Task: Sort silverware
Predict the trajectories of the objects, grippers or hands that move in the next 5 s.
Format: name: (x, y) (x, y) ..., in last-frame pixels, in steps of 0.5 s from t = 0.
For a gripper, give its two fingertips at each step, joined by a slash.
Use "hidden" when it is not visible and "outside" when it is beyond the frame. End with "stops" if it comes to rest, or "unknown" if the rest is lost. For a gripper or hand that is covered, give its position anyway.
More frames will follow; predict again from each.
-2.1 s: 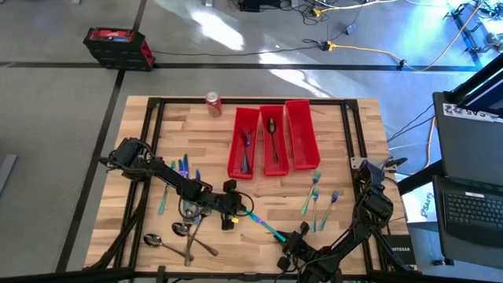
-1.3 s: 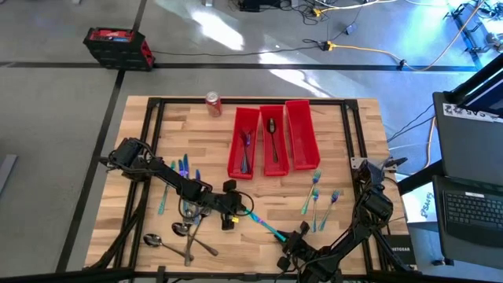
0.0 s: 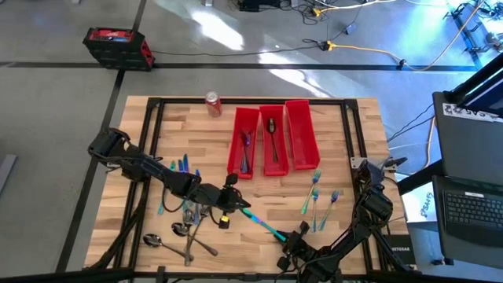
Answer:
iridescent knife: (263, 224) (263, 224) (263, 223) (263, 223) (265, 220) (266, 216) (268, 213) (274, 189) (286, 173) (298, 151) (310, 133)
robot's left gripper: (251, 206)/(251, 206) (252, 205)/(252, 205) (252, 205)/(252, 205) (252, 201)/(252, 202) (252, 196)/(252, 196) (252, 192)/(252, 192) (244, 180)/(244, 180) (235, 176)/(235, 176) (234, 180)/(234, 180) stops
robot's right gripper: (277, 233)/(278, 231) (277, 233)/(278, 231) (276, 233)/(278, 231) (277, 234)/(278, 231) (277, 235)/(278, 232) (277, 233)/(279, 231) (281, 225)/(283, 222) (288, 204)/(290, 202) (296, 188)/(298, 186) (304, 166)/(307, 165) (313, 148)/(316, 147)

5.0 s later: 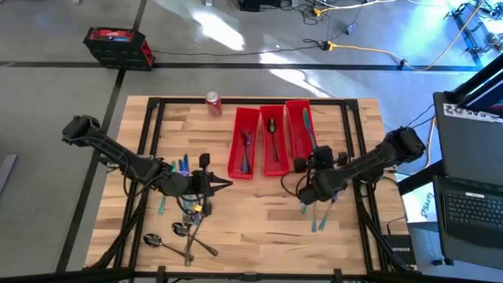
iridescent knife: (310, 133) (308, 135) (305, 138) (303, 140) stops
robot's left gripper: (232, 182)/(232, 182) (232, 182)/(232, 182) (232, 182)/(232, 182) (232, 182)/(232, 182) (232, 182)/(232, 182) (232, 182)/(232, 182) (232, 188)/(232, 188) (237, 194)/(237, 194) (238, 194)/(238, 194) (238, 194)/(238, 194) (239, 188)/(239, 188)
robot's right gripper: (313, 148)/(316, 147) (307, 147)/(310, 147) (306, 148)/(308, 147) (305, 148)/(309, 148) (301, 149)/(305, 148) (298, 144)/(303, 142) (299, 168)/(303, 166) (319, 179)/(323, 177) (323, 192)/(326, 190) (325, 189)/(327, 187) (321, 185)/(325, 182)

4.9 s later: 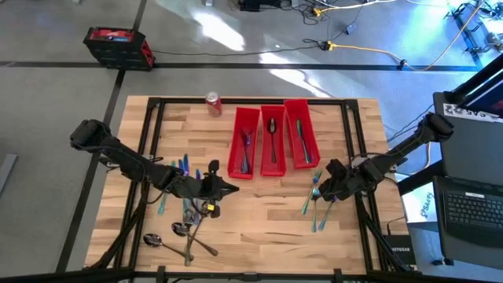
iridescent fork: (314, 208) (314, 208) (314, 208) (314, 208) (314, 208) (314, 208) (313, 207) (315, 210) (315, 214) (308, 210) (298, 203)
robot's right gripper: (322, 186)/(325, 183) (320, 186)/(326, 181) (317, 190)/(322, 185) (314, 193)/(319, 189) (314, 192)/(318, 188) (314, 191)/(318, 188) (314, 190)/(316, 188) (312, 191)/(312, 191) (311, 193)/(311, 193) (306, 194)/(306, 194) (297, 185)/(297, 185)

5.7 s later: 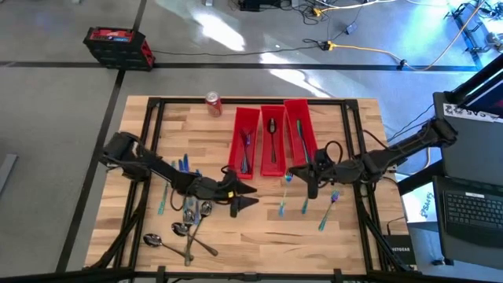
iridescent fork: (285, 193) (279, 192) (273, 190) (271, 181) (274, 175) (275, 174) (275, 174) (275, 172) (274, 171) (270, 166) (261, 154)
robot's left gripper: (257, 191)/(259, 200) (272, 191)/(273, 199) (272, 191)/(273, 199) (275, 190)/(274, 198) (275, 187)/(274, 195) (275, 187)/(274, 192) (275, 188)/(275, 188) (275, 186)/(275, 186) (274, 185)/(274, 185) (273, 181)/(273, 181) (257, 161)/(257, 161)
robot's right gripper: (289, 170)/(289, 170) (278, 171)/(278, 171) (273, 170)/(273, 170) (273, 160)/(273, 160) (281, 151)/(281, 151) (281, 151)/(281, 151) (281, 151)/(281, 151) (281, 150)/(284, 145) (289, 144)/(295, 132) (291, 153)/(296, 141) (291, 161)/(295, 149)

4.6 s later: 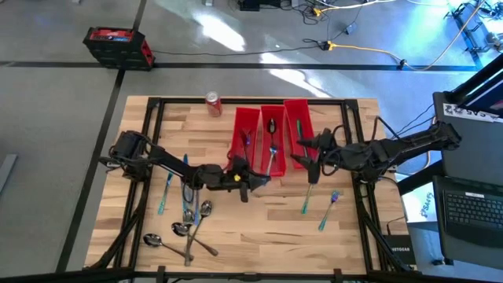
iridescent fork: (270, 164) (259, 152) (251, 140) (251, 137) (251, 137) (249, 136) (248, 138) (248, 140) (248, 145) (247, 154) (247, 156)
robot's left gripper: (270, 177)/(270, 177) (256, 159)/(256, 159) (253, 154)/(253, 154) (253, 151)/(253, 151) (252, 154)/(252, 154) (240, 147)/(240, 147) (238, 142)/(238, 142) (238, 146)/(238, 146) (243, 153)/(245, 153) (245, 153)/(248, 153) (246, 162)/(248, 164)
robot's right gripper: (291, 155)/(296, 143) (290, 164)/(294, 151) (281, 179)/(284, 167) (278, 182)/(281, 170) (277, 182)/(280, 170) (276, 182)/(280, 170) (276, 182)/(280, 170) (277, 183)/(280, 172) (278, 191)/(280, 178) (280, 192)/(281, 180) (277, 203)/(275, 190)

